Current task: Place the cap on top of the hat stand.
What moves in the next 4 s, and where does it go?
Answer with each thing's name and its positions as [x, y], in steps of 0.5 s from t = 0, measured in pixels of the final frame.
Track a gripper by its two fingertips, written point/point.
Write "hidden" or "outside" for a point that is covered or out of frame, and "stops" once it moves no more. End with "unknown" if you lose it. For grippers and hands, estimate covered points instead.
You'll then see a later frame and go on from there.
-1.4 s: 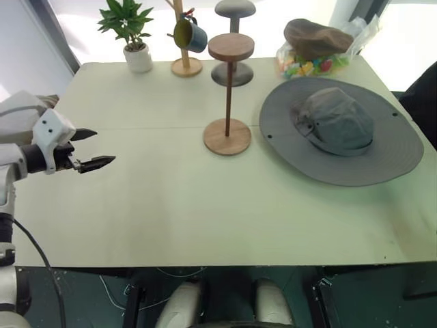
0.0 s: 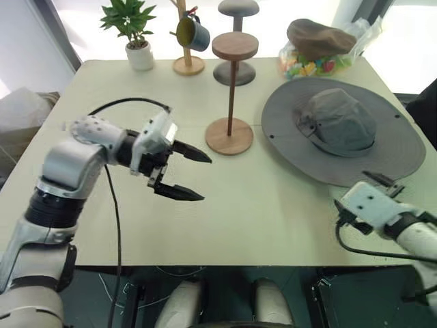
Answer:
gray wide-brimmed hat: [343, 131] [339, 131] [335, 130] [307, 90] [265, 29] [226, 53] [200, 81] [201, 88] [201, 90]
left gripper: [212, 162]/[205, 198] [220, 154]/[214, 190] [223, 146]/[220, 181] [184, 111]/[189, 144] [121, 62]/[137, 89] [99, 49]/[118, 74] [97, 47]/[117, 71] [101, 48]/[120, 72] [104, 58]/[122, 83]
right gripper: [362, 172]/[345, 195] [346, 169]/[334, 184] [333, 163]/[327, 171] [306, 108]/[304, 114] [267, 34]/[268, 40] [251, 66]/[253, 71] [240, 111]/[243, 116] [240, 122]/[242, 127] [243, 119]/[245, 125]

